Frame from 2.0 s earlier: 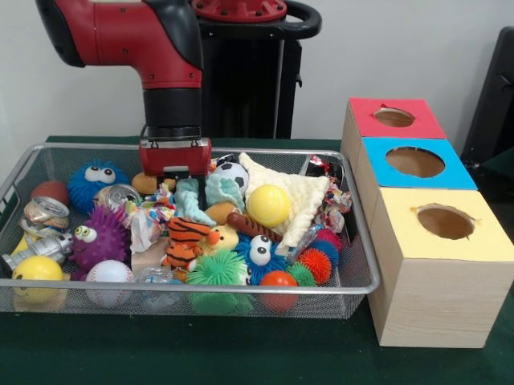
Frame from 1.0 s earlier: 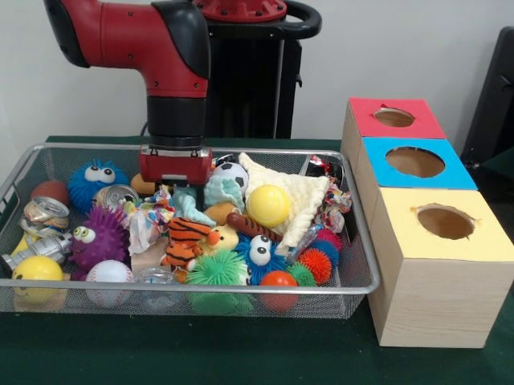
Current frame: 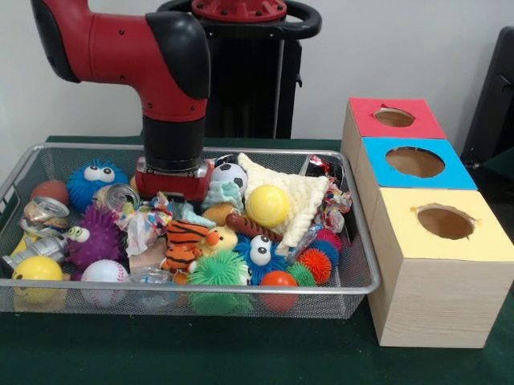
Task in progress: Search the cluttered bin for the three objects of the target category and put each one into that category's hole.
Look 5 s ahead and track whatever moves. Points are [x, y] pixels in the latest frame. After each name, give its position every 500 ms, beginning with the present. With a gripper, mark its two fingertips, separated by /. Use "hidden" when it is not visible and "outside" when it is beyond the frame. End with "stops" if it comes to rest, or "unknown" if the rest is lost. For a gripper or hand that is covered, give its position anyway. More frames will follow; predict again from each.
gripper: [189, 236]/[162, 234] [202, 222]/[175, 220] [200, 201]/[172, 200] [197, 175]/[167, 173] [193, 167]/[162, 165] [209, 181]/[175, 179] [230, 216]/[195, 215] [219, 242]/[184, 241] [164, 246]/[130, 243] [141, 255]/[108, 251] [175, 268]/[142, 265]

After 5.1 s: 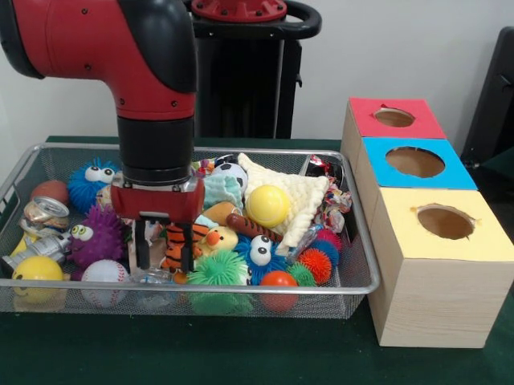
white baseball: [105, 283] [105, 283] [104, 283] [103, 283] [99, 283] stops
gripper: [179, 269]/[146, 267] [186, 276]/[154, 275] [187, 277]/[154, 275] [181, 278]/[149, 275] [168, 280]/[136, 276] [160, 285]/[128, 281] [160, 286]/[127, 282] [158, 285]/[128, 281] [153, 294]/[137, 291] [147, 295]/[147, 295] [150, 296]/[150, 296]

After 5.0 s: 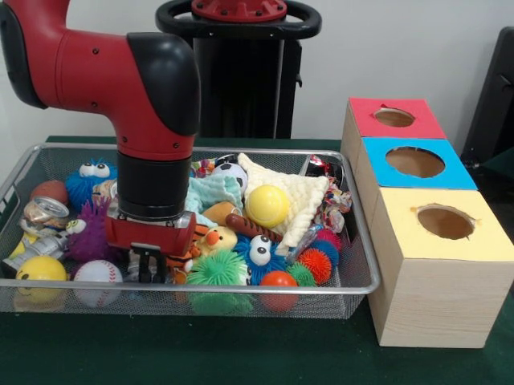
crushed clear plastic bottle: [148, 286] [150, 284] [151, 282] [151, 280] [152, 277] stops
gripper: [150, 296]/[150, 296] [162, 297]/[140, 295] [167, 297]/[136, 293] [168, 291]/[138, 287] [167, 279]/[137, 275] [163, 272]/[138, 268] [150, 270]/[150, 270] [151, 270]/[151, 270] [158, 271]/[145, 269] [169, 273]/[139, 268] [173, 273]/[143, 269]

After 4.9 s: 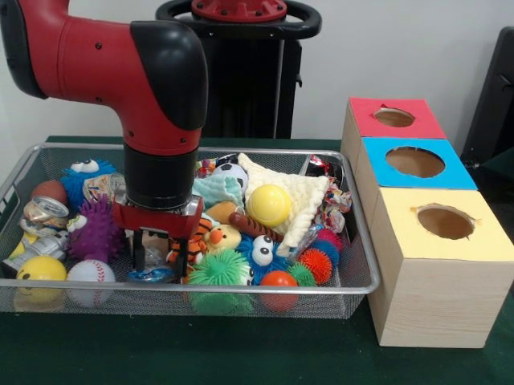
crushed clear plastic bottle: [151, 275] [152, 273] [152, 271] [151, 268] [139, 267] [142, 281] [141, 285] [141, 287] [141, 287] [141, 287] [137, 287]
striped tiger plush: [190, 242] [191, 240] [193, 238] [192, 235] [184, 226] [172, 220] [169, 251] [179, 262] [187, 266] [189, 269] [189, 273]
crumpled multicolored paper: [145, 213] [145, 213] [144, 211] [143, 210] [141, 211] [133, 210] [133, 218] [139, 222] hidden hidden hidden
wooden block: [149, 246] [149, 246] [149, 245] [149, 245] [144, 245] [137, 247] [135, 250] [142, 253] stops
gripper: [173, 273]/[143, 269] [175, 270]/[145, 265] [176, 265]/[146, 260] [174, 257]/[144, 251] [155, 253]/[125, 246] [132, 243]/[104, 235] [135, 258]/[106, 252] [155, 279]/[127, 273] [153, 280]/[126, 271] [151, 285]/[123, 274] [146, 295]/[118, 284]

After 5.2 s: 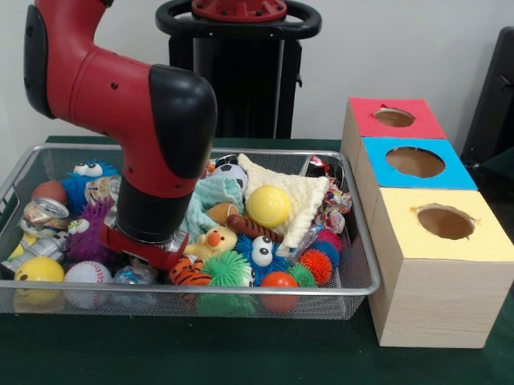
crushed clear plastic bottle: [135, 286] [133, 287] [133, 287] [133, 286] [132, 285] [139, 281] [146, 281] stops
wooden block: [142, 257] [142, 257] [142, 257] [141, 256] [141, 255] [143, 253] [146, 249] [147, 246] [148, 245] [143, 248] [140, 249]
gripper: [146, 295]/[118, 285] [146, 295]/[128, 289] [144, 295]/[130, 290] [144, 294]/[131, 289] [145, 294]/[132, 289] [149, 292]/[136, 288] [166, 272]/[166, 272] [173, 254]/[173, 254] [177, 255]/[177, 255] [179, 266]/[161, 261] [176, 269]/[149, 262]

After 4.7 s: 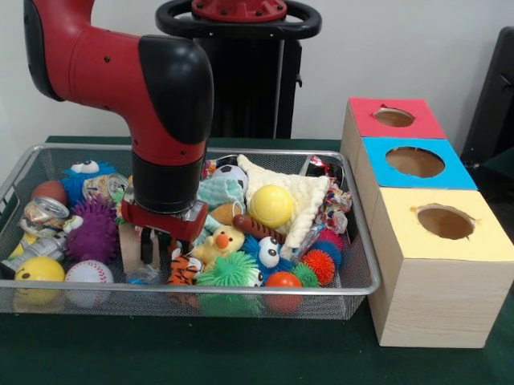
crumpled multicolored paper: [153, 219] [152, 220] [150, 225] [147, 229] [145, 232] hidden hidden hidden [150, 230] [150, 226] [151, 223]
wooden block: [140, 249] [139, 250] [135, 253] [126, 256] [127, 257] [128, 259] [128, 258] [128, 258] stops
gripper: [176, 269]/[149, 261] [175, 270]/[148, 262] [169, 274]/[142, 266] [158, 282]/[130, 274] [151, 291]/[124, 284] [152, 292]/[132, 287] [148, 291]/[148, 291] [148, 290]/[148, 290] [153, 282]/[153, 282] [156, 247]/[156, 247] [161, 204]/[161, 204]

